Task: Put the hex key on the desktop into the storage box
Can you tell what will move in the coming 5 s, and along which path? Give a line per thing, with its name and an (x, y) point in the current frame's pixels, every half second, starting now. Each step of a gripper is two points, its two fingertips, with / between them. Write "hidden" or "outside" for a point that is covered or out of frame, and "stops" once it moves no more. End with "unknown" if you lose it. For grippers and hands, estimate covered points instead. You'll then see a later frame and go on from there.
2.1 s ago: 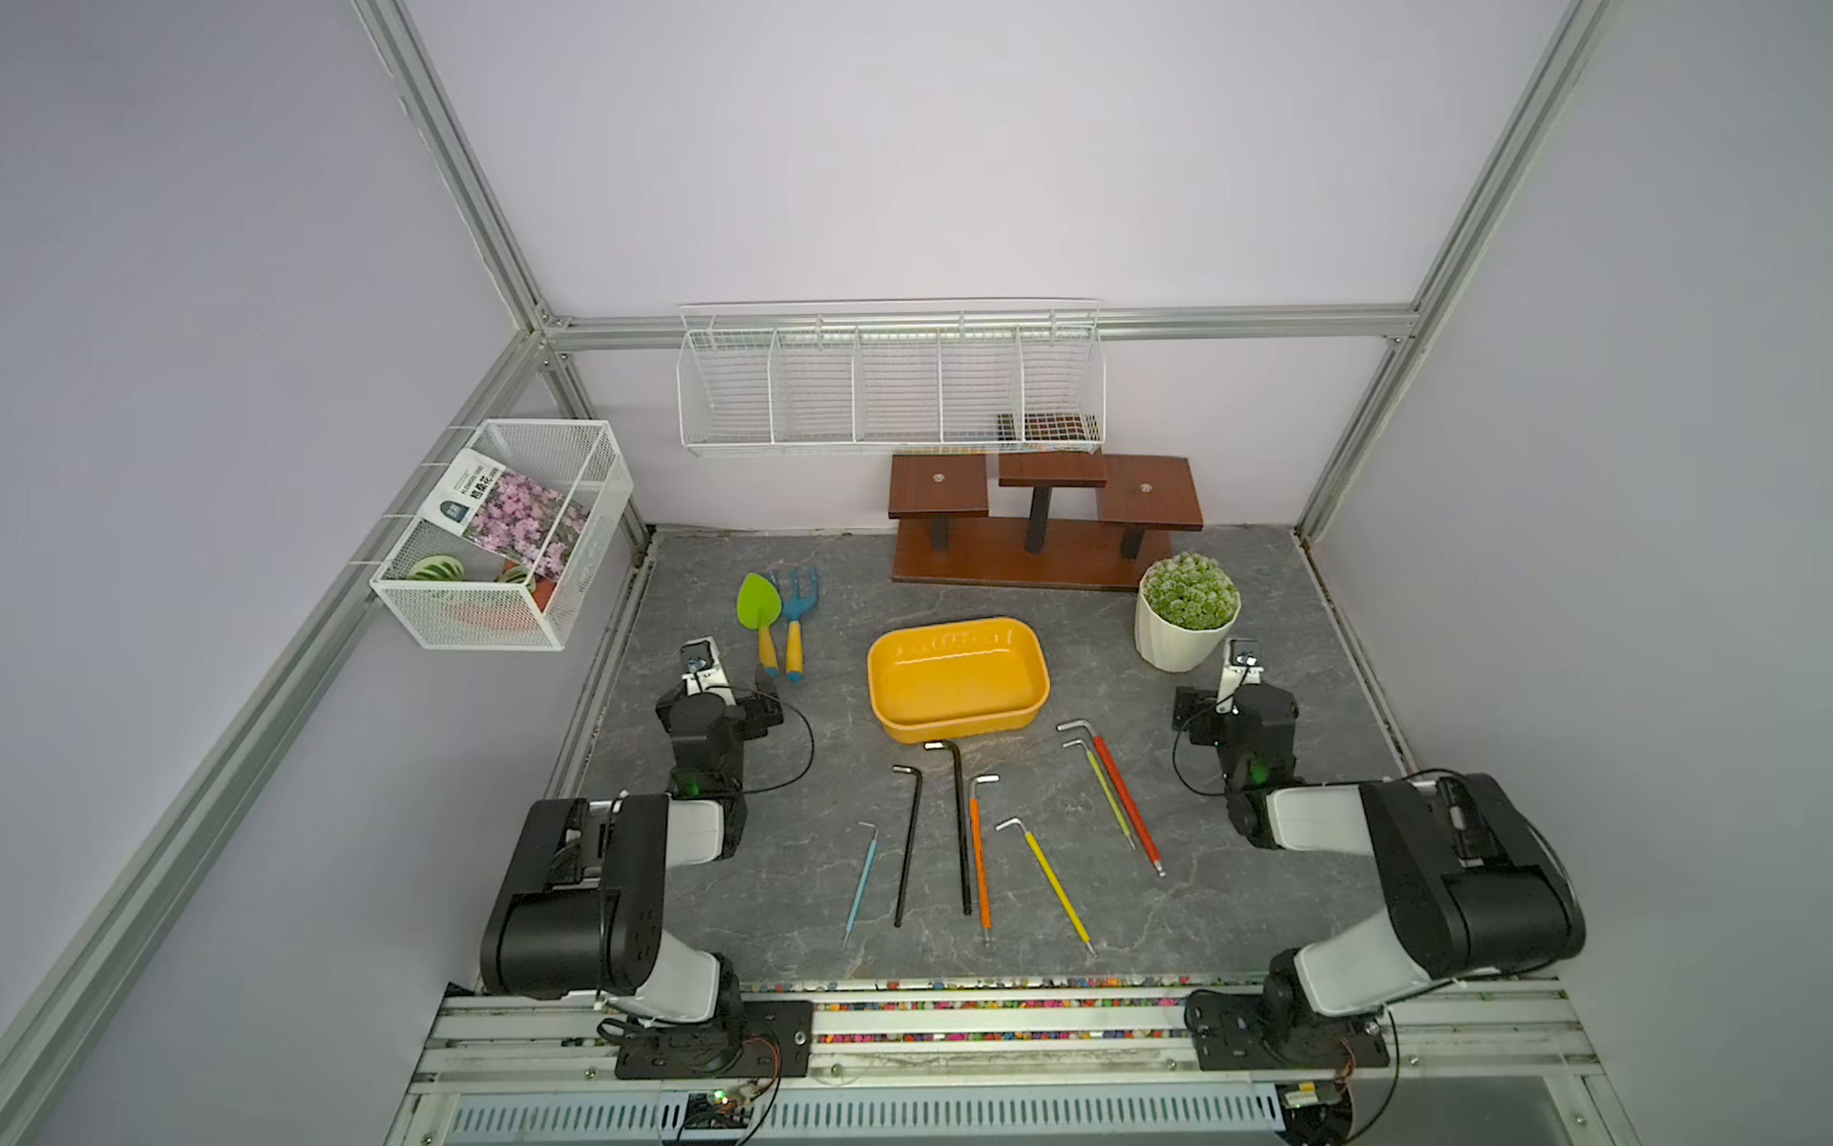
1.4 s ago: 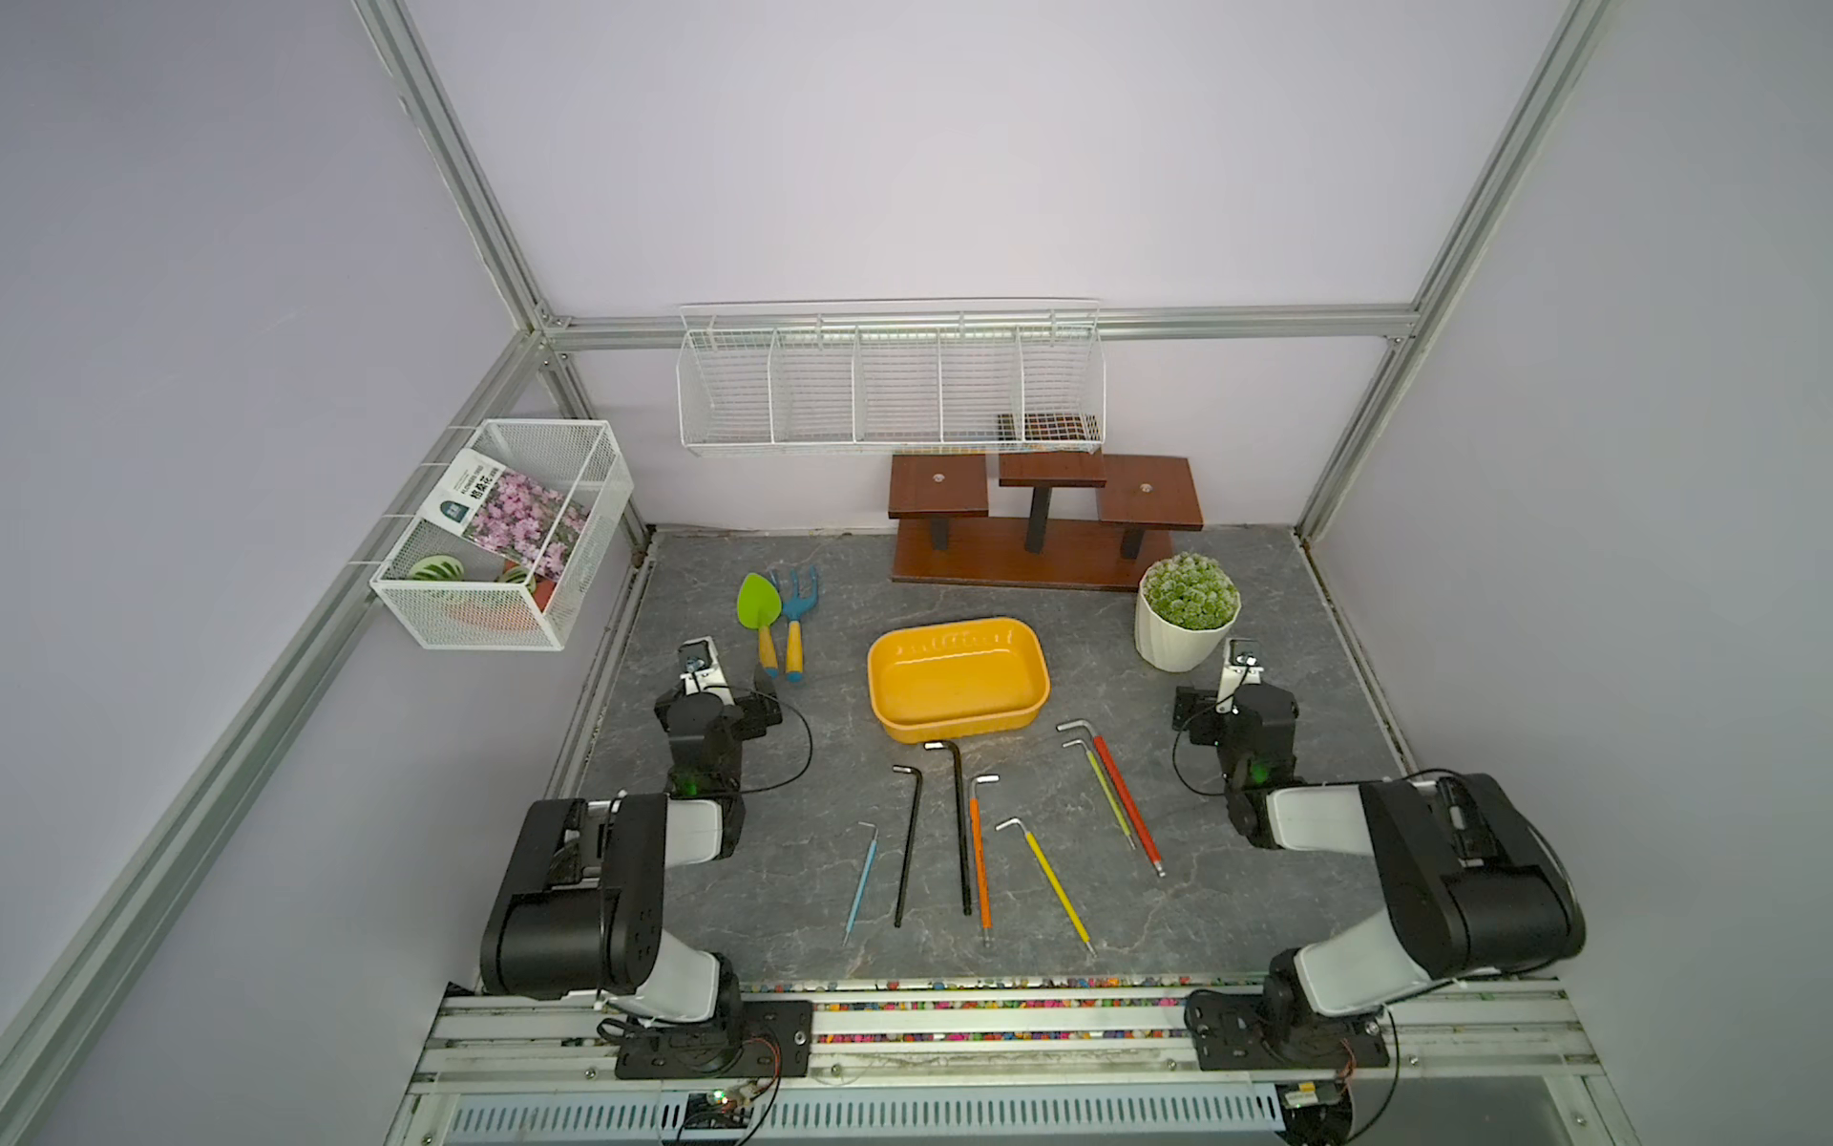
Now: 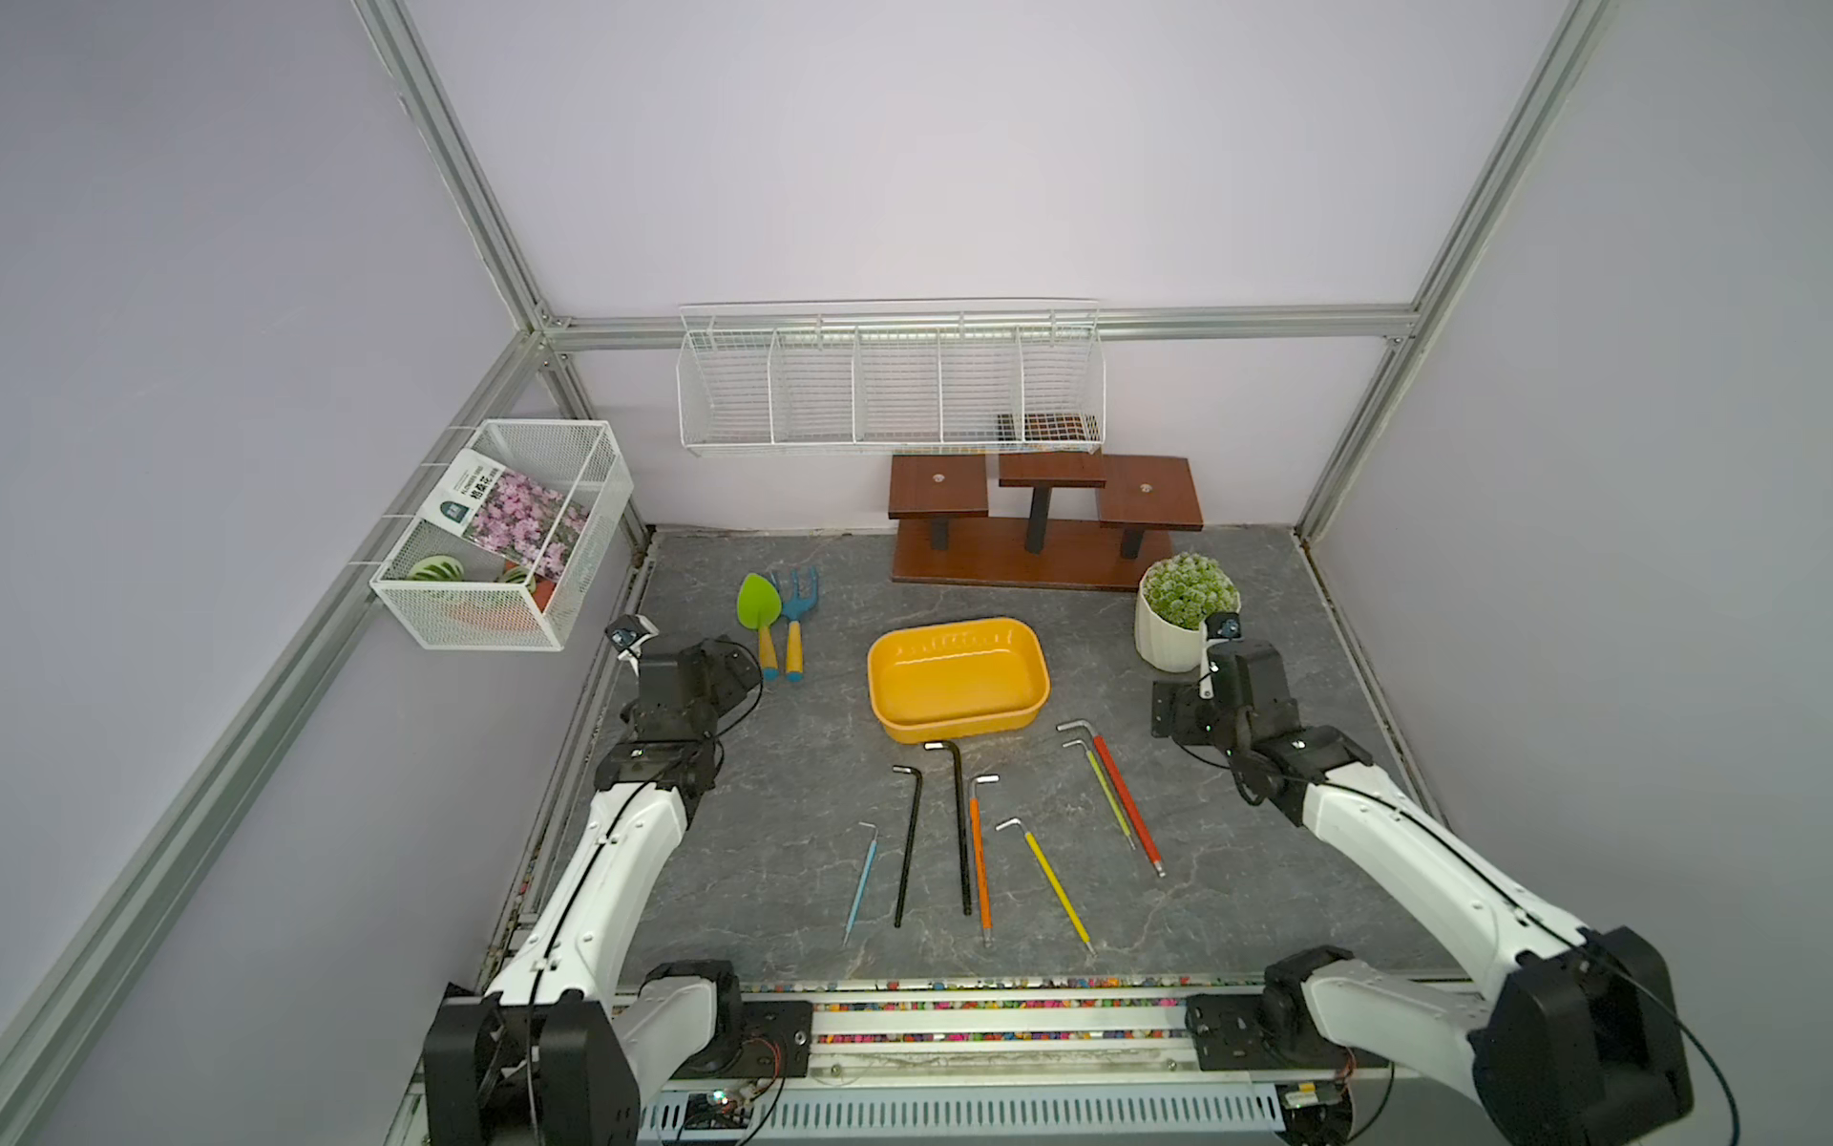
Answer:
robot's left gripper: (667, 695)/(729, 649) (762, 707)/(825, 672) (801, 719)/(862, 691) (805, 725)/(865, 703) (800, 726)/(861, 705) (797, 721)/(859, 700) (805, 722)/(866, 700) stops
robot's right gripper: (1156, 694)/(1229, 694) (1124, 739)/(1187, 733) (1113, 772)/(1161, 767) (1110, 777)/(1154, 773) (1102, 786)/(1144, 782) (1100, 782)/(1143, 779) (1112, 774)/(1156, 770) (1106, 782)/(1145, 777) (1107, 768)/(1147, 765) (1111, 782)/(1143, 779) (1109, 781)/(1132, 778)

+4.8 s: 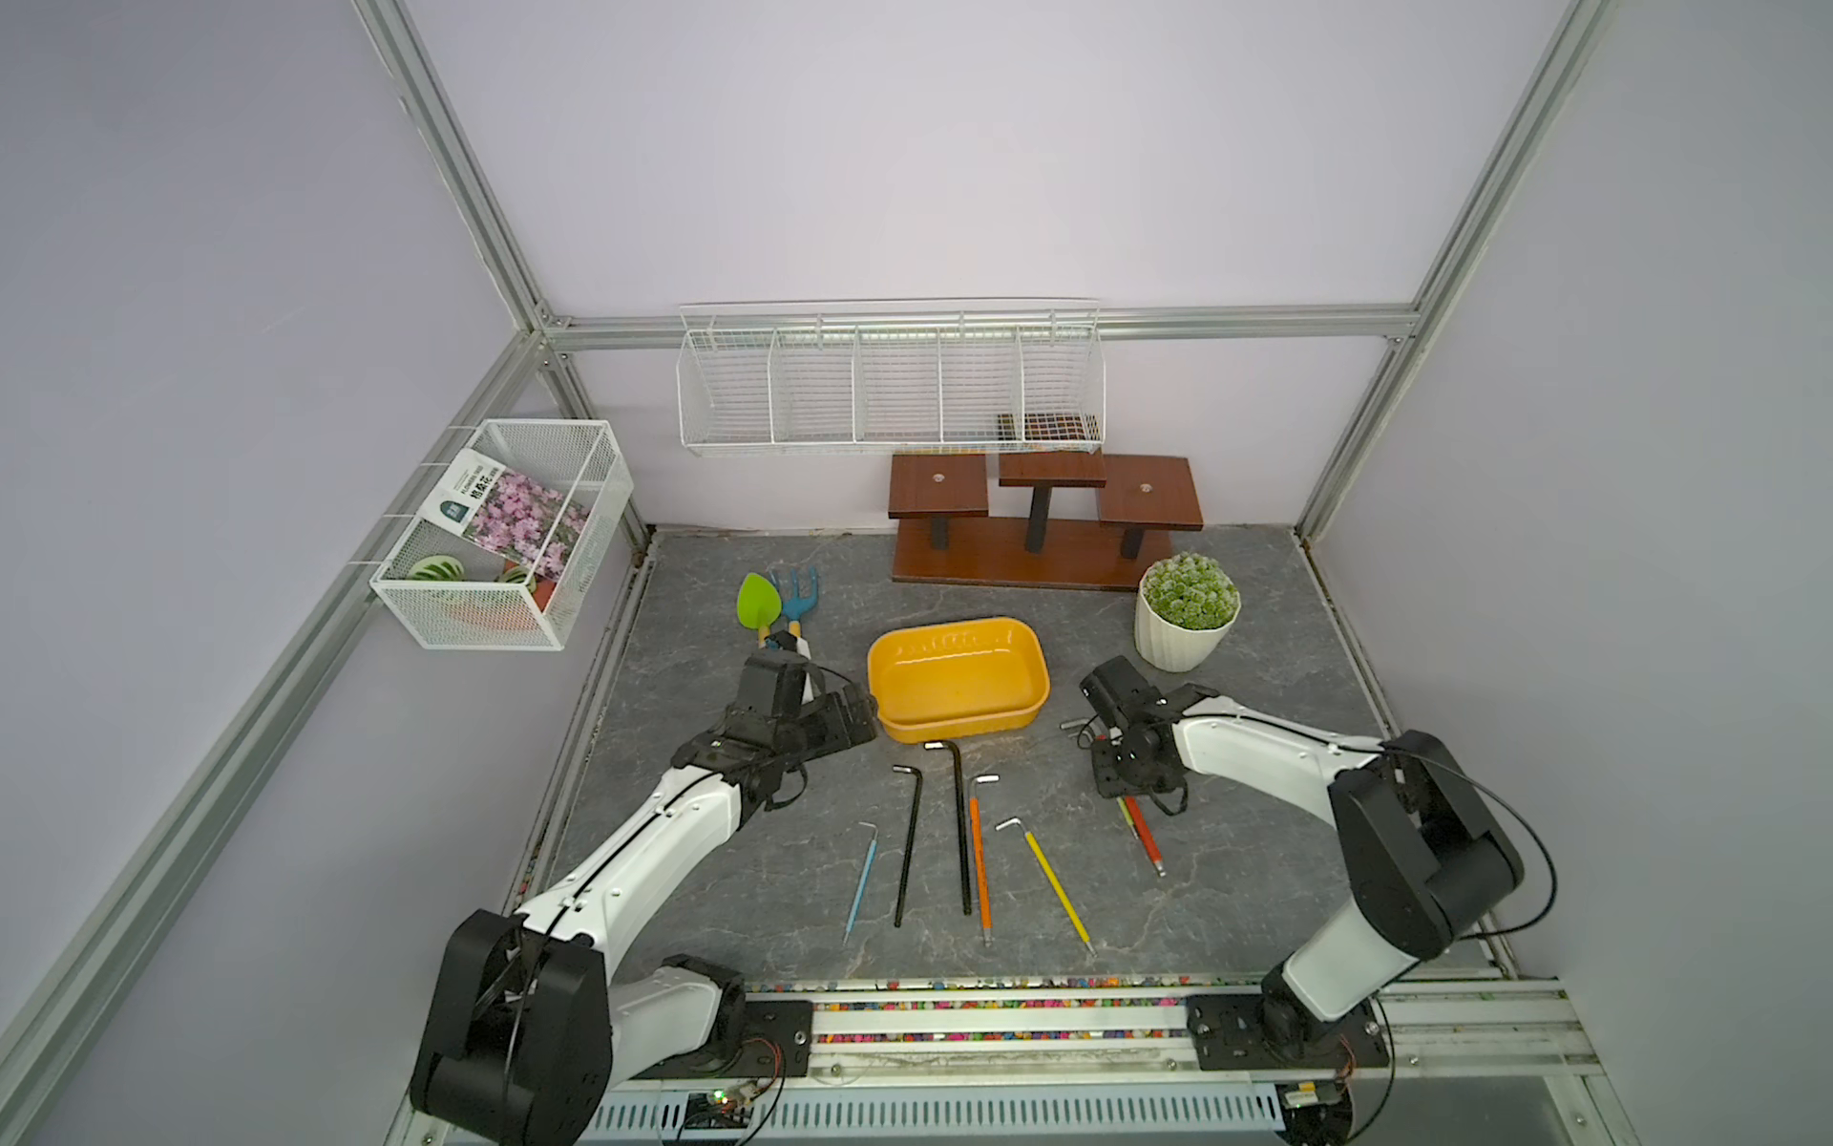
red hex key: (1123, 796) (1123, 791) (1117, 774) (1091, 751) (1029, 697) (966, 644) (950, 643) (957, 654) (971, 665) (974, 679) (974, 682)
robot's left gripper: (812, 725)/(874, 705) (811, 726)/(874, 705) (810, 721)/(873, 700) (804, 719)/(868, 697) (781, 699)/(843, 668) (786, 695)/(840, 657) (798, 687)/(846, 646) (815, 695)/(861, 655) (834, 679)/(877, 640) (854, 687)/(898, 650) (869, 691)/(910, 658)
robot's right gripper: (1109, 782)/(1140, 779) (1110, 776)/(1123, 775) (1109, 759)/(1118, 758) (1079, 735)/(1088, 733) (1025, 662)/(1033, 658) (947, 631)/(952, 624) (929, 639)/(932, 632) (949, 660)/(951, 653) (961, 661)/(964, 654) (963, 668)/(975, 642) (968, 610)/(997, 581)

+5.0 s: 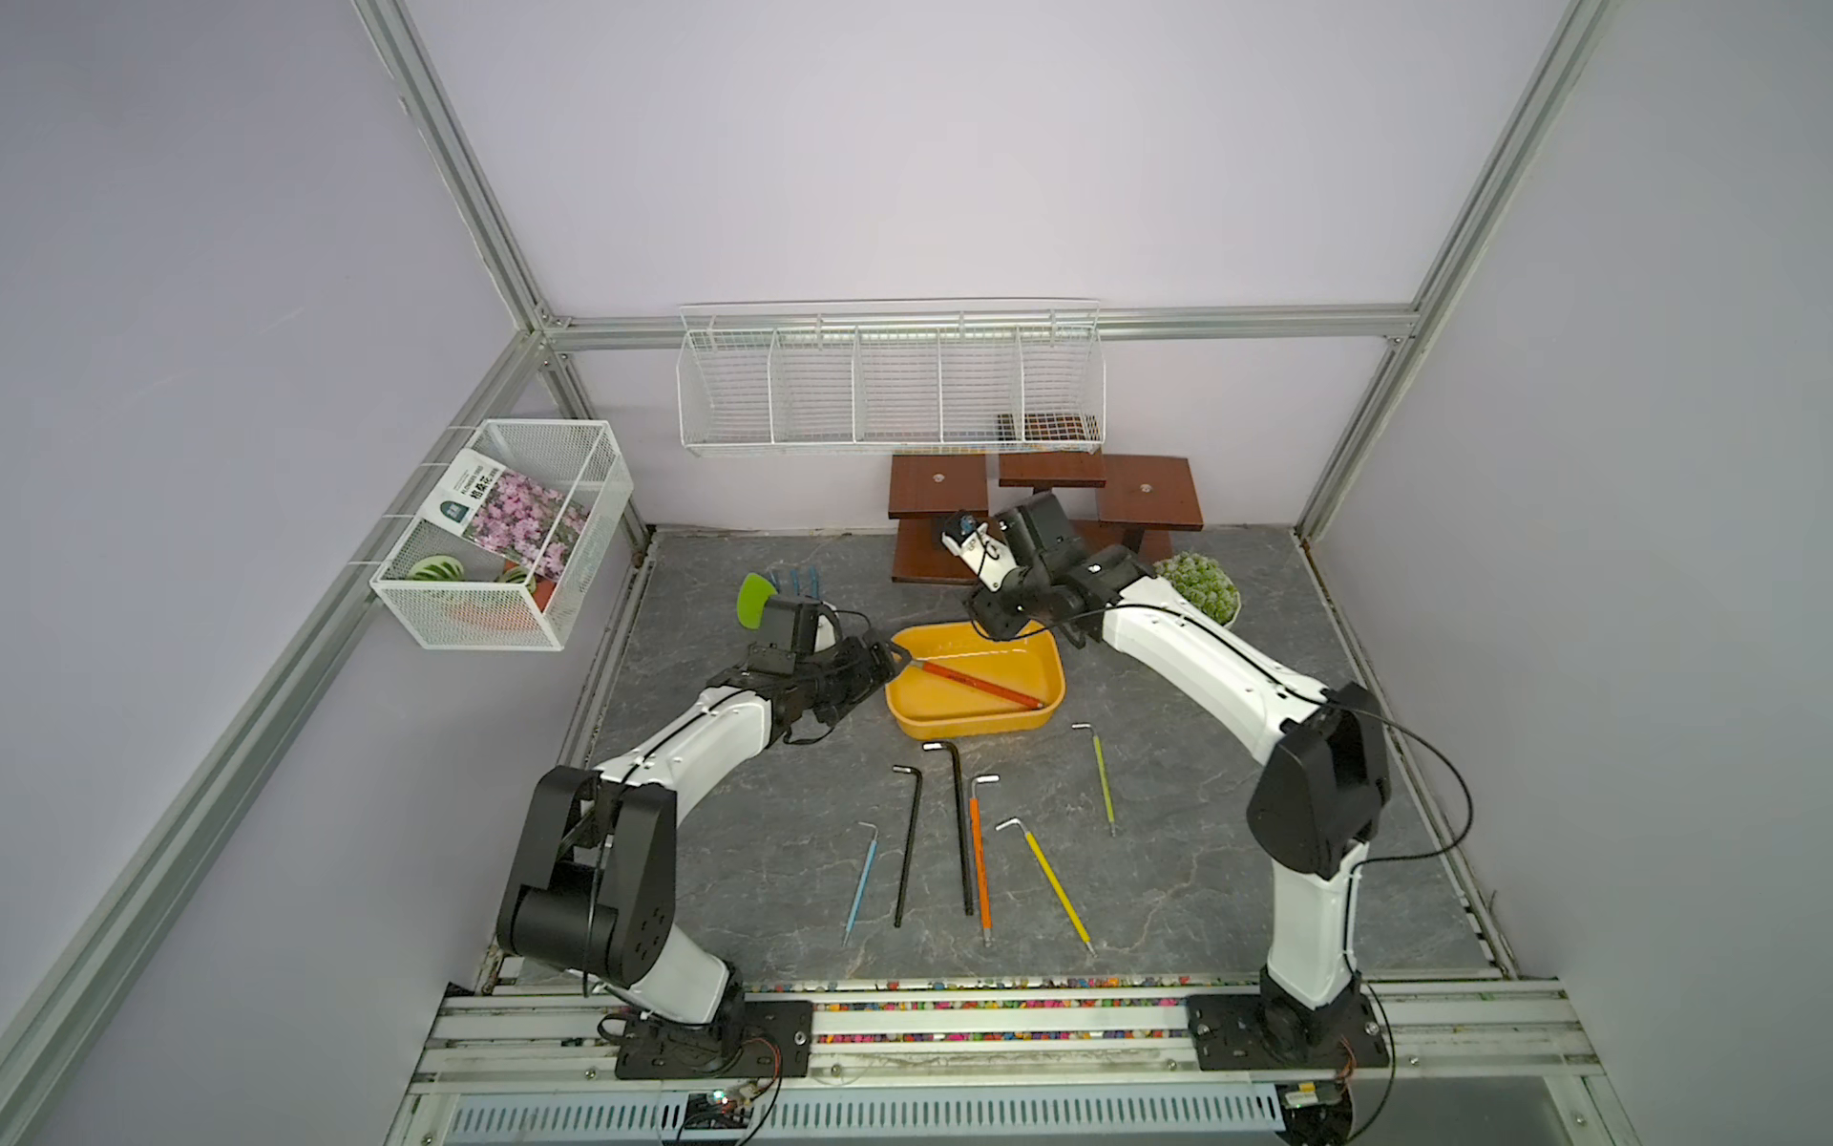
lime green hex key: (1100, 776) (1100, 776) (1100, 776) (1100, 776) (1100, 776) (1103, 776) (1108, 776) (1113, 776) (1126, 767) (1106, 710) (1063, 666)
robot's left gripper: (869, 691)/(910, 658) (877, 710)/(912, 687) (891, 681)/(912, 667) (883, 654)/(914, 636) (822, 664)/(874, 635) (800, 709)/(855, 683) (792, 719)/(849, 694) (790, 721)/(847, 696) (794, 721)/(850, 693) (819, 726)/(873, 700) (827, 724)/(880, 698)
robot's right gripper: (968, 610)/(997, 581) (1024, 657)/(1059, 637) (1067, 688)/(1102, 675) (1090, 716)/(1131, 707) (1096, 748)/(1137, 746) (1093, 778)/(1128, 777) (1095, 775)/(1120, 774) (1106, 776)/(1111, 776) (1123, 755)/(1128, 754) (1105, 709)/(1110, 707) (1056, 659)/(1060, 657)

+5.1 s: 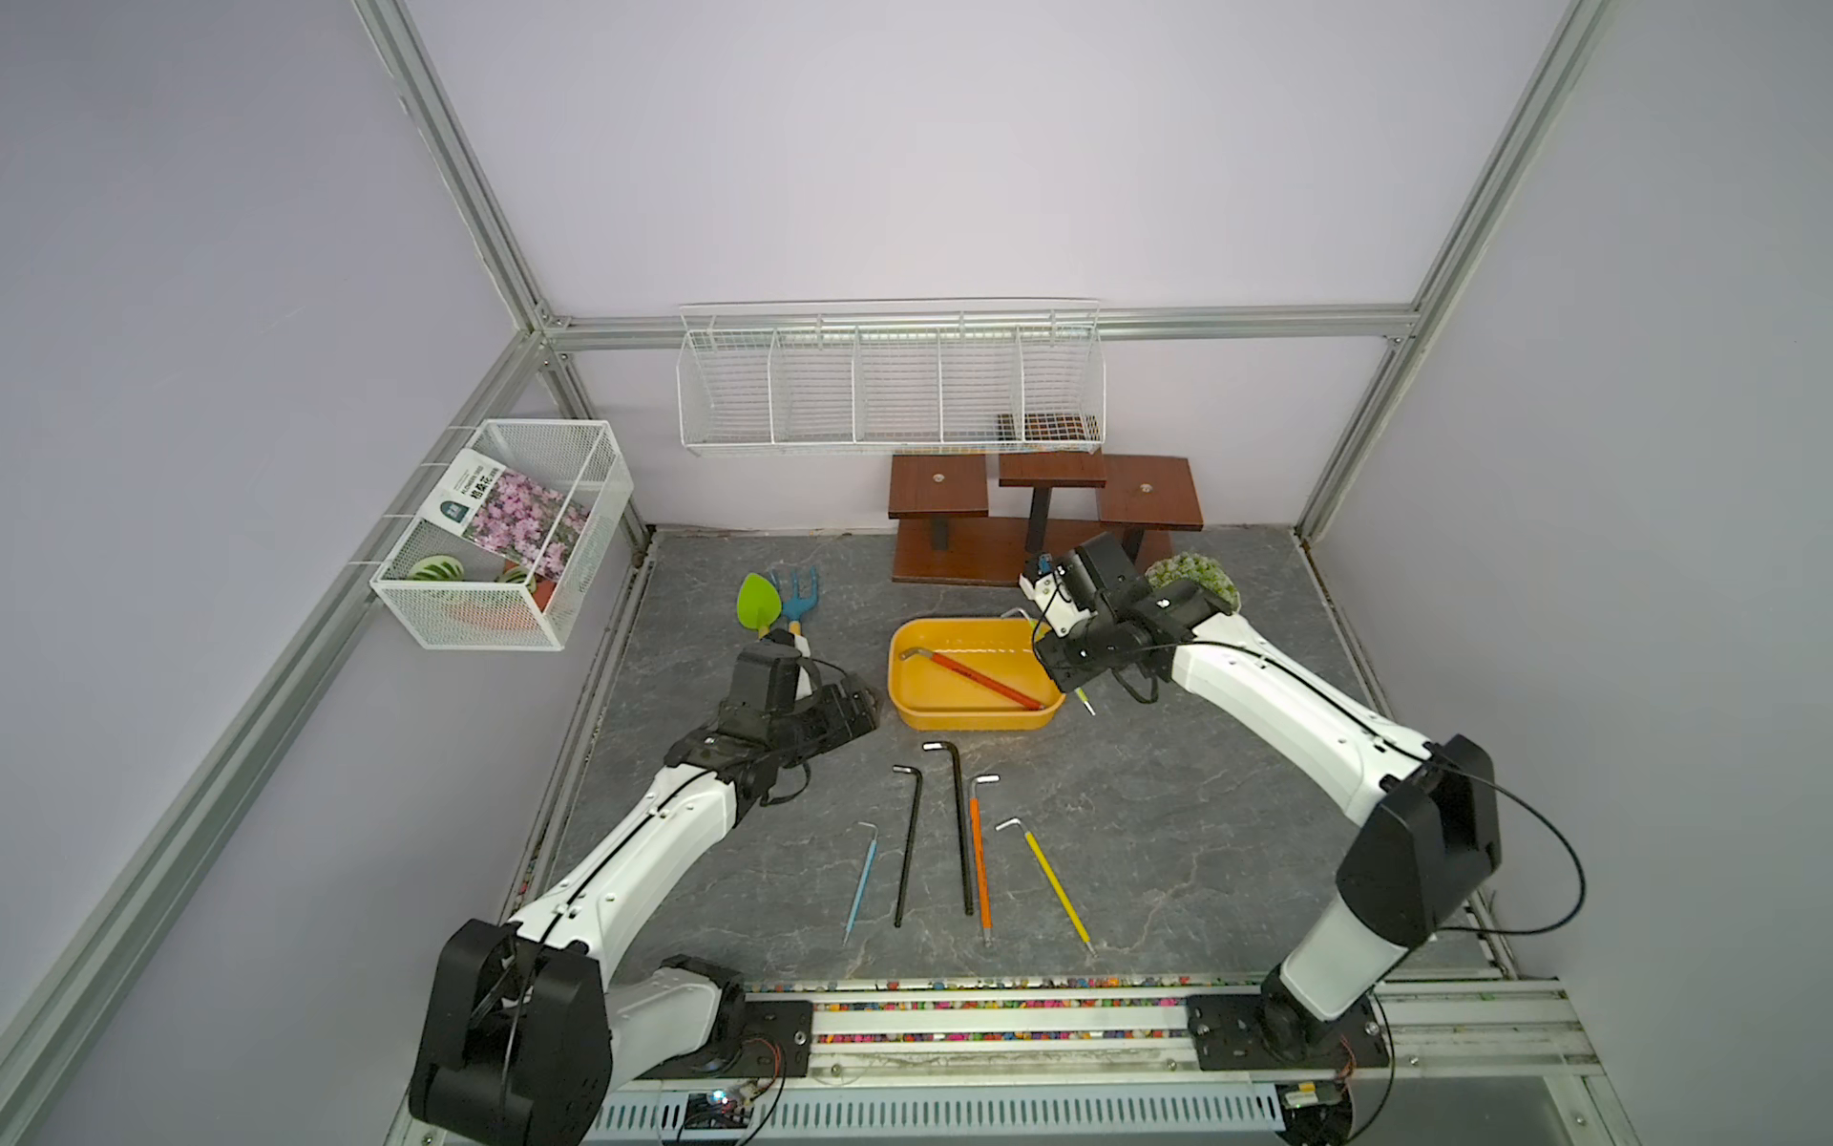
lime green hex key: (1054, 659) (1024, 650) (994, 642) (985, 654) (967, 672) (951, 688) stops
robot's left gripper: (827, 724)/(880, 698) (828, 728)/(881, 701) (829, 730)/(882, 703) (829, 728)/(882, 701) (829, 727)/(882, 701) (829, 725)/(882, 698) (837, 728)/(890, 702) (848, 733)/(902, 710) (846, 733)/(902, 714) (841, 755)/(898, 737) (840, 758)/(896, 739)
robot's right gripper: (1051, 658)/(1054, 655) (1007, 644)/(1011, 642) (990, 642)/(993, 639) (983, 651)/(986, 648) (970, 665)/(976, 657) (965, 677)/(979, 660) (984, 677)/(1006, 656) (1009, 742)/(1045, 715) (1029, 805)/(1087, 777) (1030, 832)/(1089, 806) (1019, 846)/(1074, 823)

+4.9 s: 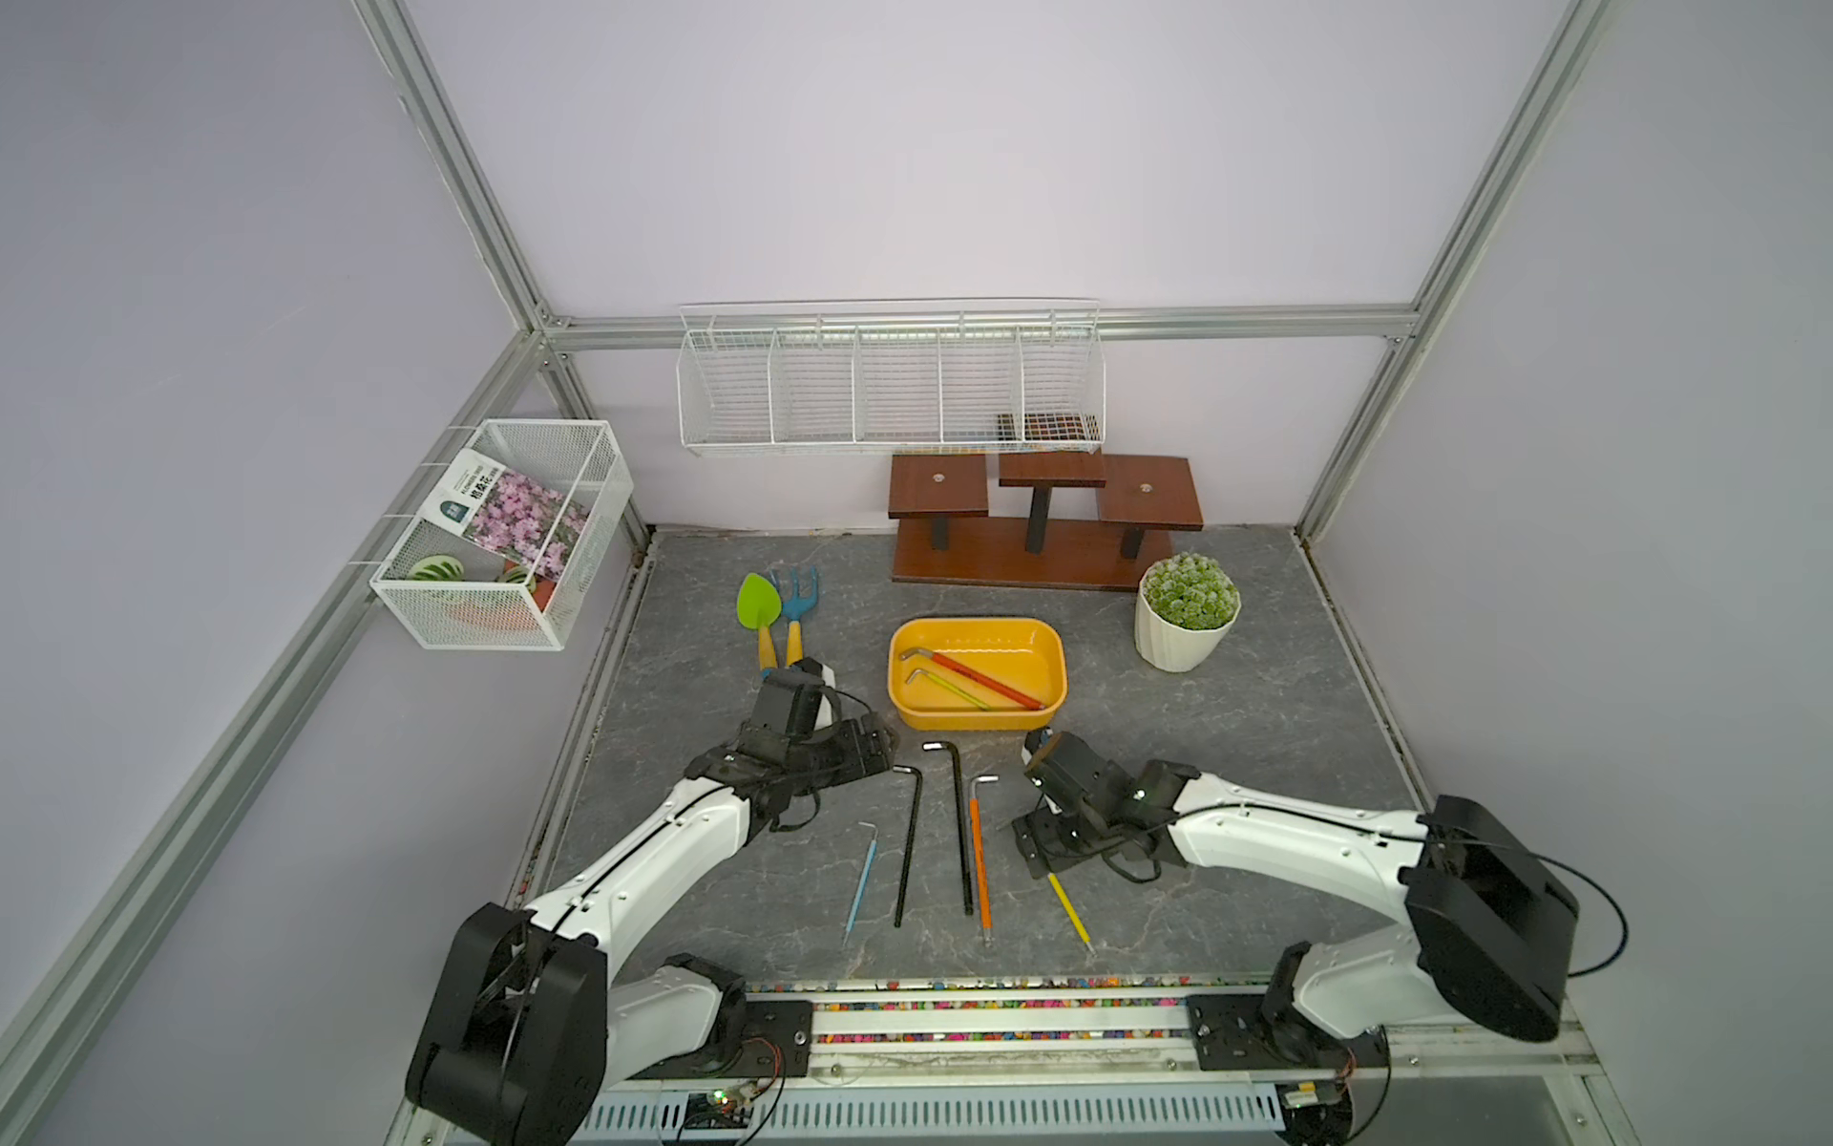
yellow hex key: (1051, 880) (1051, 880) (1051, 880) (1063, 877) (1063, 851) (1068, 817) (1068, 785) (1050, 743) (1033, 701) (1015, 670) (996, 656)
robot's left gripper: (840, 758)/(896, 739) (840, 762)/(896, 743) (840, 763)/(896, 744) (840, 766)/(896, 746) (840, 764)/(896, 744) (843, 764)/(898, 744) (853, 748)/(906, 726) (854, 734)/(907, 712) stops
robot's right gripper: (1020, 847)/(1075, 822) (1021, 854)/(1070, 832) (1021, 860)/(1048, 845) (1040, 851)/(1048, 846) (1040, 822)/(1045, 818) (1040, 778)/(1045, 775) (1050, 756)/(1055, 754) (1035, 708)/(1040, 705) (1011, 673)/(1016, 670) (992, 631)/(997, 628) (967, 622)/(971, 618)

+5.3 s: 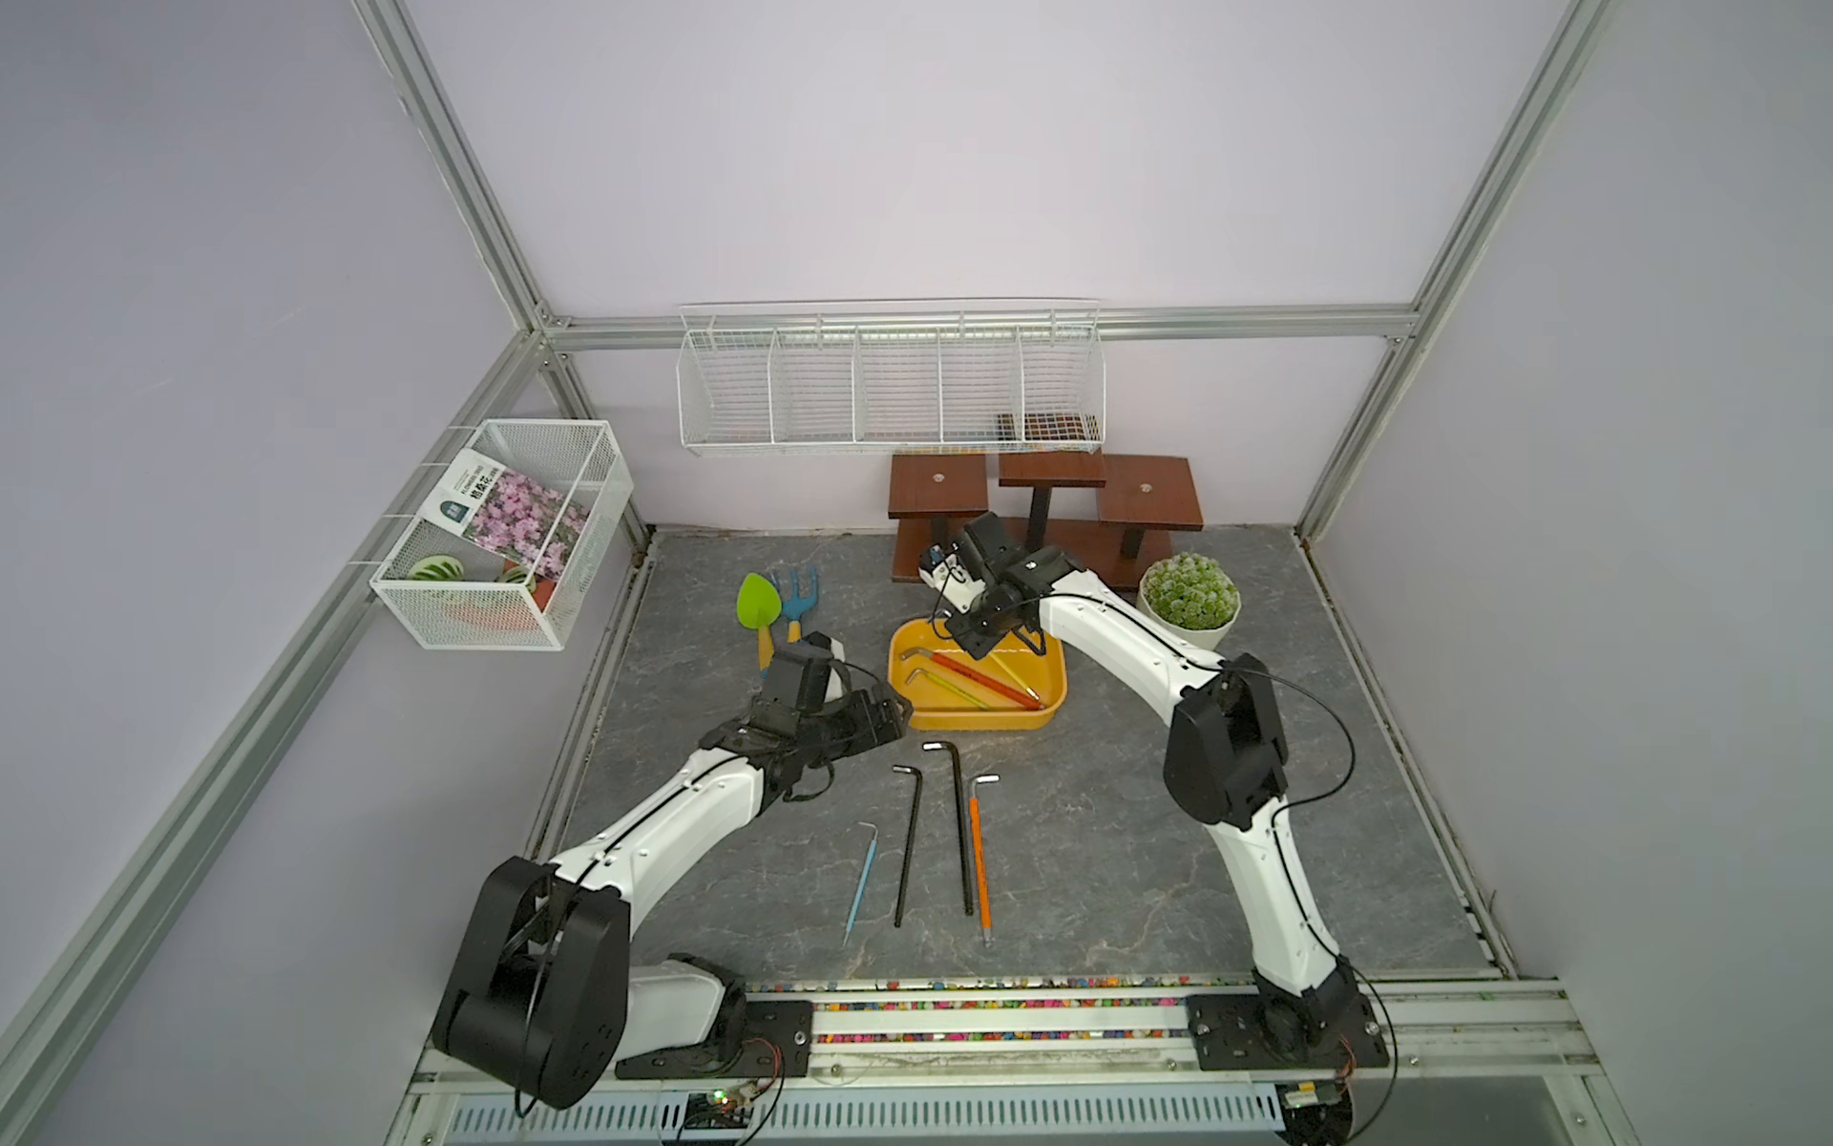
yellow hex key: (985, 647) (967, 669) stops
robot's left gripper: (856, 730)/(910, 709) (854, 731)/(908, 709) (840, 727)/(895, 705) (823, 734)/(882, 710) (825, 749)/(884, 725) (834, 763)/(891, 740) stops
robot's right gripper: (965, 632)/(969, 628) (959, 667)/(976, 651) (971, 668)/(997, 648) (986, 743)/(1019, 720) (988, 792)/(1026, 774) (964, 815)/(1003, 801) (965, 822)/(1001, 811) (973, 831)/(1007, 820) (973, 833)/(1006, 822) (1003, 827)/(1037, 818) (999, 828)/(1034, 820)

